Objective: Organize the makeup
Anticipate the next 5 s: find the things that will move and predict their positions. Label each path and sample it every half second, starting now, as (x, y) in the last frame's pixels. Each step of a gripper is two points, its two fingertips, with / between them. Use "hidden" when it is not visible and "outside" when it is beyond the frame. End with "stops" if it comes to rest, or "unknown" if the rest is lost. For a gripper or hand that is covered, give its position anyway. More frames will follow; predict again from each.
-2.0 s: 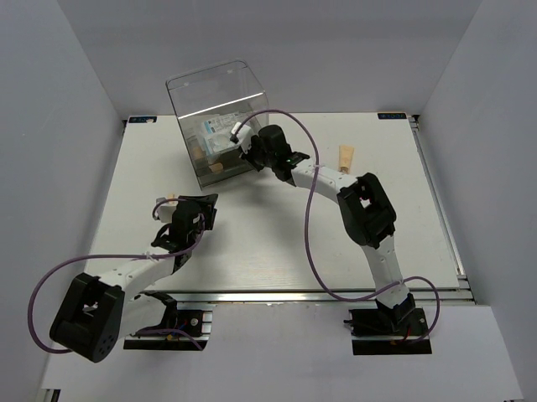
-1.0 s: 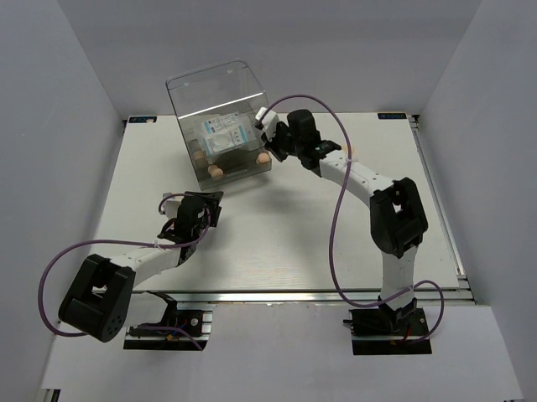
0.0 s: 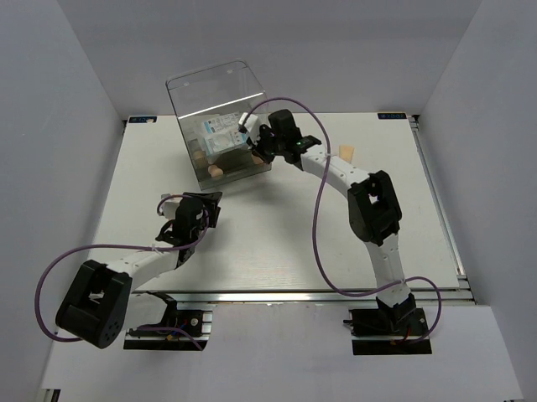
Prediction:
beige makeup sponge: (258, 159) (253, 162) (249, 164) (247, 159) (246, 155) stops
beige makeup tube: (346, 161) hidden hidden (346, 161) hidden hidden hidden hidden (346, 161) (343, 161) (320, 160)
clear drawer with sponges: (232, 167) (232, 167) (232, 166) (230, 158) (229, 153) stops
clear acrylic drawer: hidden hidden hidden (231, 158) (231, 158) (231, 157) (231, 155) (235, 165) (238, 173) stops
robot's left gripper: (218, 207)/(220, 193) (217, 207)/(219, 193) (230, 189)/(231, 184) (238, 182)/(239, 166) (238, 174)/(238, 163) (238, 173)/(238, 166) (238, 164)/(238, 163) (242, 172)/(242, 171) (246, 189)/(246, 174) (219, 201)/(223, 189) (165, 214)/(180, 196)
robot's right gripper: (253, 154)/(253, 154) (235, 166)/(235, 166) (271, 132)/(271, 132) (303, 152)/(303, 152) (313, 162)/(313, 162) (314, 165)/(314, 165) (317, 164)/(317, 164) (318, 168)/(318, 168) (325, 163)/(340, 161) (333, 163)/(351, 163) (342, 165)/(347, 165)

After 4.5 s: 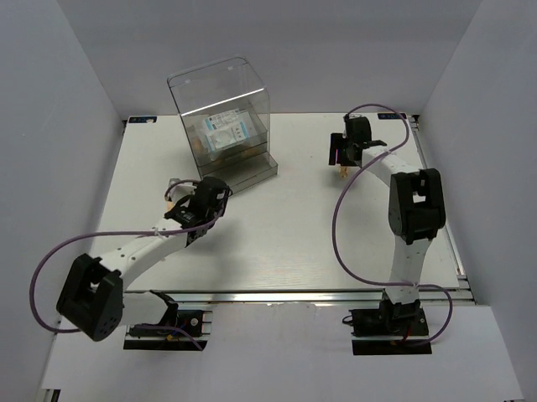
beige makeup tube: (345, 162) (322, 160) (300, 158) (268, 169) (238, 177) (225, 179) stops
slim beige makeup stick: (172, 210) (172, 210) (172, 210) (172, 210) (172, 210) (172, 210) (171, 210) (195, 203) (224, 185) (238, 174) (243, 178)
robot's left gripper: (223, 198)/(226, 187) (168, 214)/(183, 195) (149, 224)/(166, 204) (151, 228)/(169, 208) (151, 230)/(169, 213) (155, 226)/(170, 214) (168, 212)/(171, 209) (189, 202)/(191, 200) (224, 174)/(223, 170) (238, 175)/(237, 169) (239, 164)/(239, 164)
robot's right gripper: (333, 161)/(351, 162) (341, 165)/(348, 165) (320, 163)/(323, 161) (267, 174)/(266, 170) (242, 177)/(235, 163) (252, 172)/(252, 159) (285, 183)/(288, 168) (290, 178)/(295, 164) (300, 177)/(306, 163) (309, 180)/(317, 167) (310, 187)/(316, 173)

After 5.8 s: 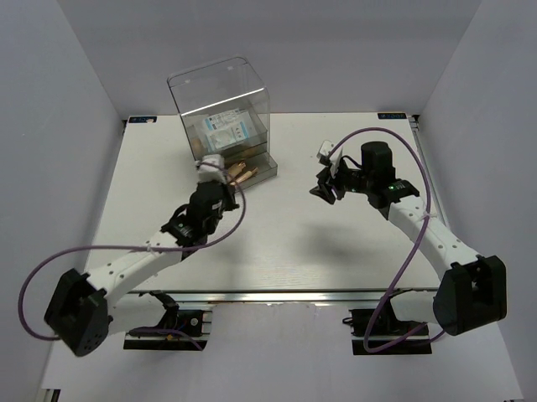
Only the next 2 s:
beige makeup tube: (227, 175) (227, 172) (225, 163) hidden hidden
clear acrylic drawer: (238, 173) (236, 168) (231, 158) stops
robot's left gripper: (234, 187)/(234, 187) (258, 204)/(258, 204) (241, 180)/(248, 187) (232, 172)/(249, 185) (248, 198)/(251, 200)
robot's right gripper: (310, 190)/(316, 176) (311, 191)/(318, 176) (315, 194)/(323, 179) (315, 194)/(323, 179) (314, 194)/(329, 176)

